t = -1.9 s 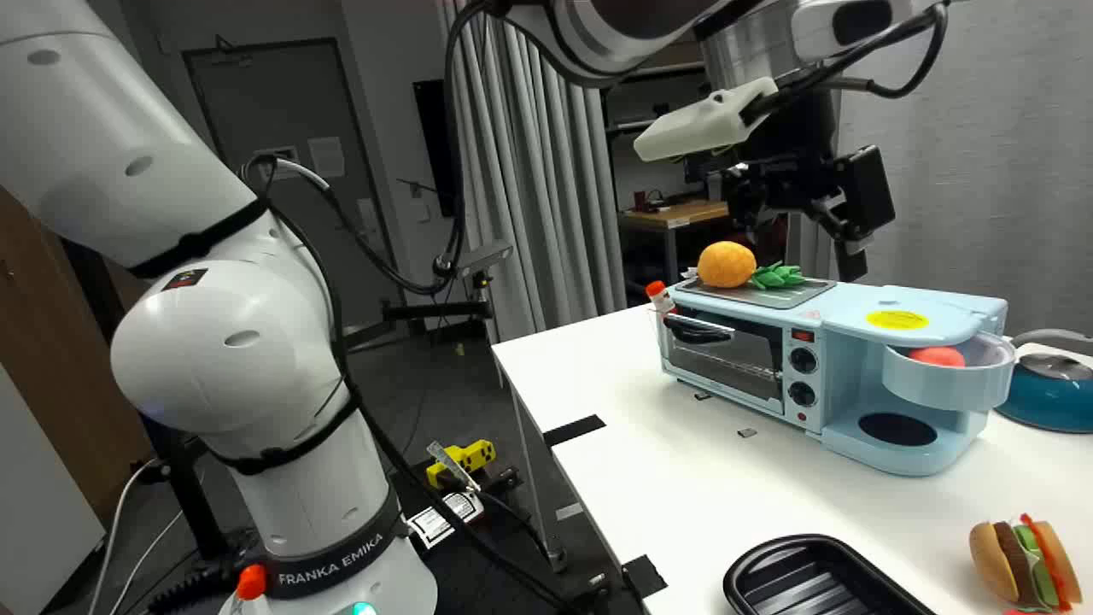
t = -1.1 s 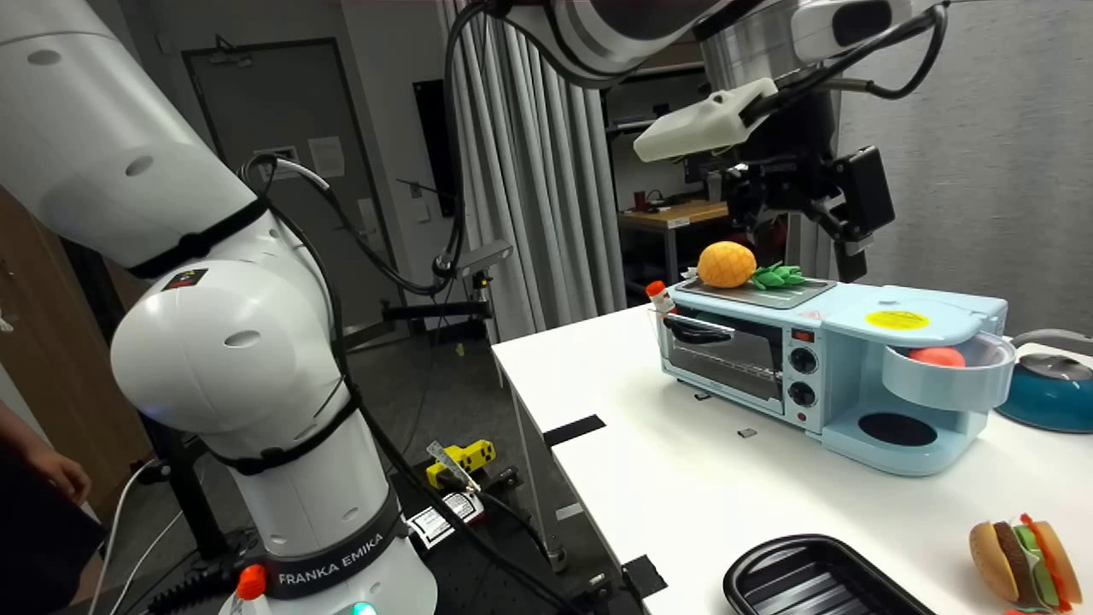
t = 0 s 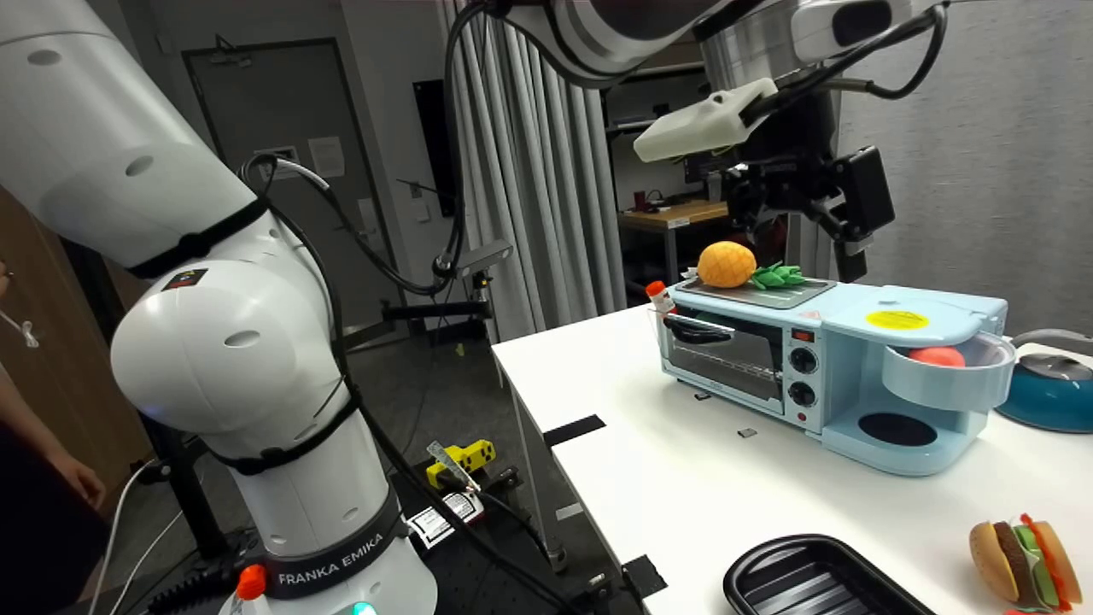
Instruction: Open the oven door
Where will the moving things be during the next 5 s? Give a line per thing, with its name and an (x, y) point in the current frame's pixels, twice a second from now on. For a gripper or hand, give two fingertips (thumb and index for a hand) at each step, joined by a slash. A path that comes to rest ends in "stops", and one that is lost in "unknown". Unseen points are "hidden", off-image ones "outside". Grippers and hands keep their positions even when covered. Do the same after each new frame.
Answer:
human hand on the left: (3, 265)/(10, 277) (45, 226)/(66, 251) (80, 229)/(109, 251) (106, 228)/(141, 251) (118, 217)/(155, 245) (131, 220)/(167, 249) (151, 238)/(182, 255) (100, 245)/(130, 257) (38, 249)/(67, 259) (16, 249)/(51, 257) (26, 253)/(66, 259)
human hand on the right: (87, 495)/(101, 507) (85, 494)/(99, 506) (92, 494)/(103, 507) (97, 493)/(106, 507) (94, 491)/(104, 504) (92, 492)/(103, 506) (83, 489)/(94, 504) (92, 490)/(105, 505) (103, 493)/(119, 505) stops
gripper: (853, 278)/(776, 266) (835, 296)/(763, 281) (793, 324)/(732, 305) (768, 340)/(717, 319) (754, 335)/(715, 315) (755, 327)/(724, 307) (742, 330)/(722, 309) (731, 336)/(718, 315) stops

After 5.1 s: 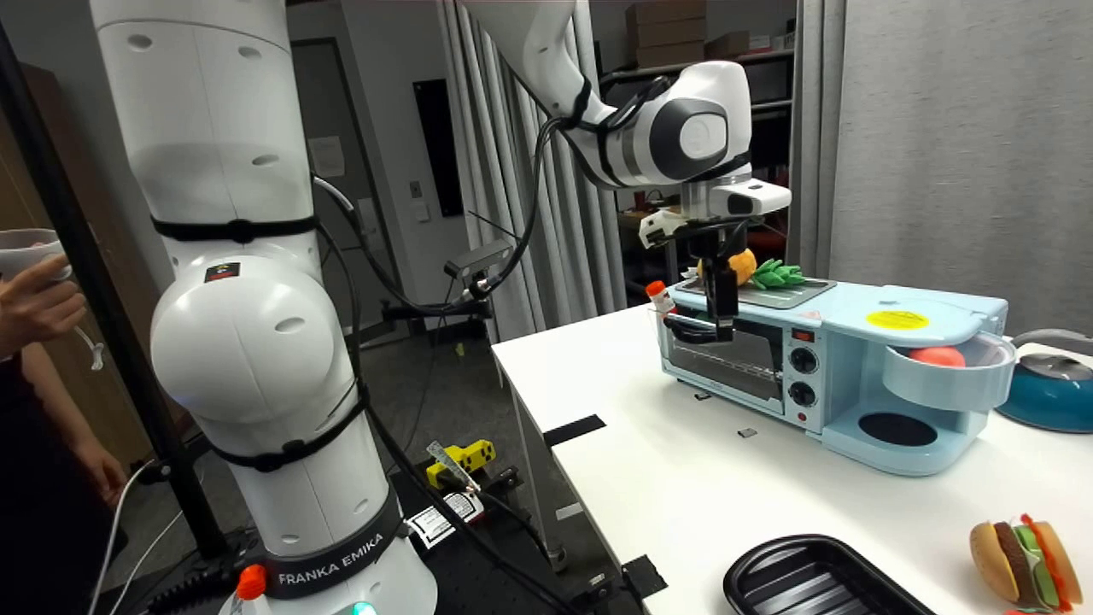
glass oven door with black handle: (722, 354) (722, 354) (722, 354) (721, 354) (717, 358) (709, 367) (702, 376) (696, 388) (694, 400) stops
human hand on the left: (27, 255)/(67, 261) (18, 251)/(62, 250) (24, 254)/(65, 254) (31, 258)/(70, 259) (45, 271)/(85, 274) (64, 294)/(110, 297) (84, 316)/(135, 320) (101, 331)/(153, 337) (111, 340)/(161, 348) (115, 356)/(166, 362) (107, 359)/(156, 363)
human hand on the right: (108, 490)/(123, 504) (128, 474)/(147, 485) (134, 464)/(152, 475) (138, 454)/(155, 466) stops
gripper: (726, 340)/(717, 319) (721, 346)/(721, 325) (718, 344)/(724, 322) (707, 350)/(723, 330) (703, 352)/(724, 332) (691, 360)/(713, 341) (668, 385)/(690, 368) (661, 401)/(683, 385) (657, 415)/(679, 400) (654, 426)/(677, 410) (654, 431)/(678, 414)

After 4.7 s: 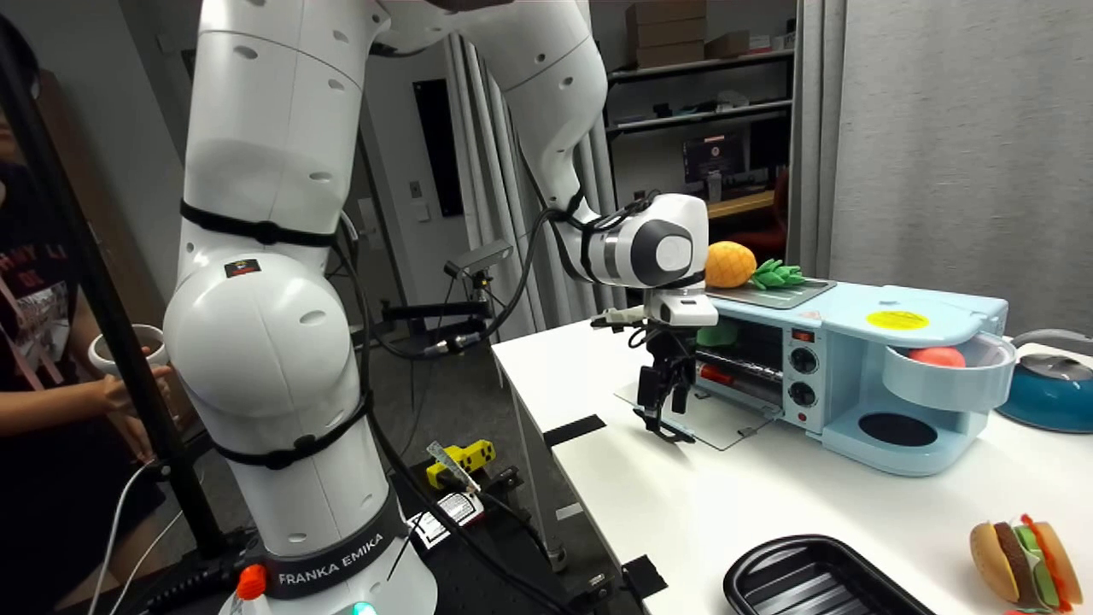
human hand on the left: (116, 362)/(167, 367) (99, 356)/(147, 359) (115, 337)/(161, 344) (126, 335)/(169, 343) (133, 341)/(173, 347) (129, 348)/(173, 349) (125, 355)/(174, 350) (111, 346)/(165, 335) (98, 337)/(156, 320) (87, 330)/(146, 311) (78, 325)/(135, 305)
gripper: (654, 429)/(678, 412) (654, 431)/(679, 414) (658, 429)/(677, 411) (667, 422)/(667, 400) (677, 422)/(667, 400) (688, 421)/(671, 400) (698, 421)/(679, 399) stops

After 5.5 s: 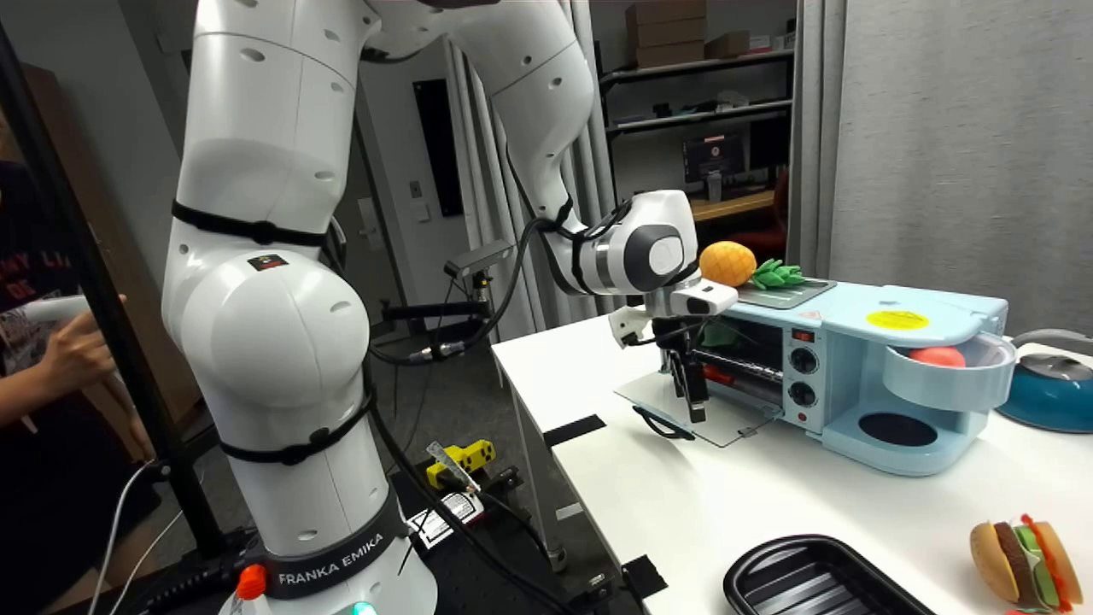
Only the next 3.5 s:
human hand on the left: (68, 319)/(123, 299) (50, 286)/(87, 286) (32, 252)/(51, 273) (17, 226)/(22, 263) outside outside outside outside
human hand on the right: (140, 449)/(155, 465) (142, 451)/(157, 465) (144, 452)/(159, 466) (145, 453)/(160, 467) (143, 454)/(158, 468) (121, 467)/(136, 481) (51, 521)/(65, 535) outside
gripper: (697, 419)/(683, 395) (703, 394)/(688, 372) (710, 353)/(694, 333) (708, 316)/(690, 298) (707, 296)/(688, 280) stops

